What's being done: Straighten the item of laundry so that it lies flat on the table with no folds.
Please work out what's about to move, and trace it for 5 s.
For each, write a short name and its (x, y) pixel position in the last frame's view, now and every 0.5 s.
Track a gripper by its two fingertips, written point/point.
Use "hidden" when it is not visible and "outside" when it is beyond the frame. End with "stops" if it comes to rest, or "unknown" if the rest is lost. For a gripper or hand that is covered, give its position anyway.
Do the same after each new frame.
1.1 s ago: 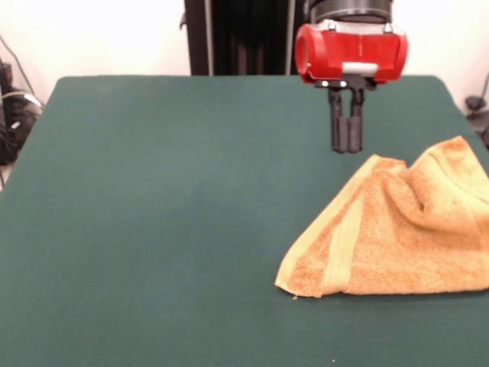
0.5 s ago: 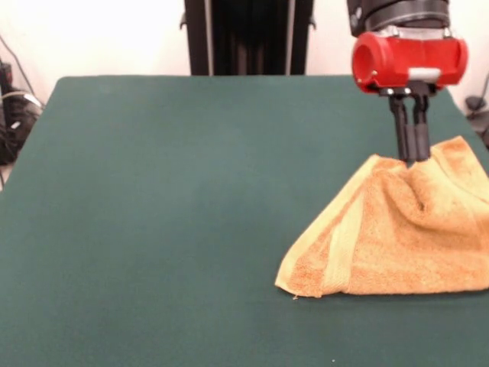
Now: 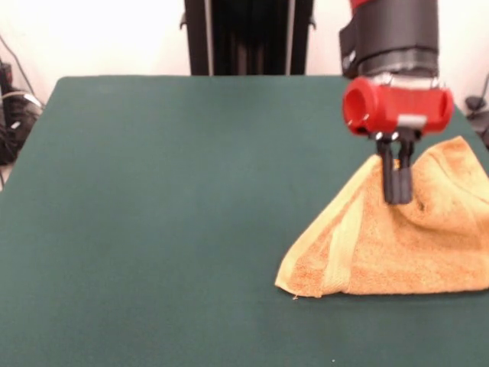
gripper: (407, 203)/(407, 203) (348, 232)/(348, 232) (303, 265)/(303, 265) (279, 321)/(279, 321) (280, 329)/(280, 329) (291, 313)/(291, 313) (300, 293)/(300, 293) (306, 287)/(306, 287) (306, 274)/(306, 274) (318, 275)/(318, 275) (321, 285)/(321, 285)

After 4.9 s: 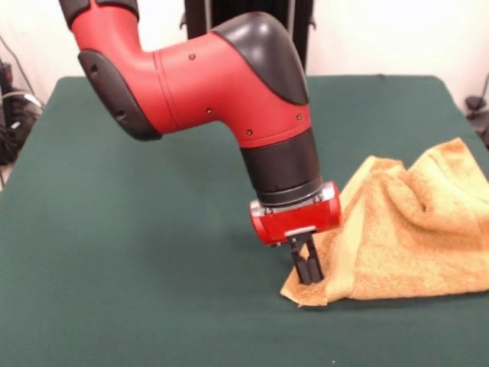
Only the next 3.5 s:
orange towel: (415, 232) (417, 237) (417, 236) (415, 236) (411, 238) (369, 250) (325, 260) (289, 268)
gripper: (319, 283)/(319, 283) (327, 293)/(327, 293) (325, 289)/(325, 289) (321, 286)/(321, 286) (311, 290)/(311, 290) (249, 290)/(249, 290) (190, 304)/(190, 304) (152, 305)/(152, 305)

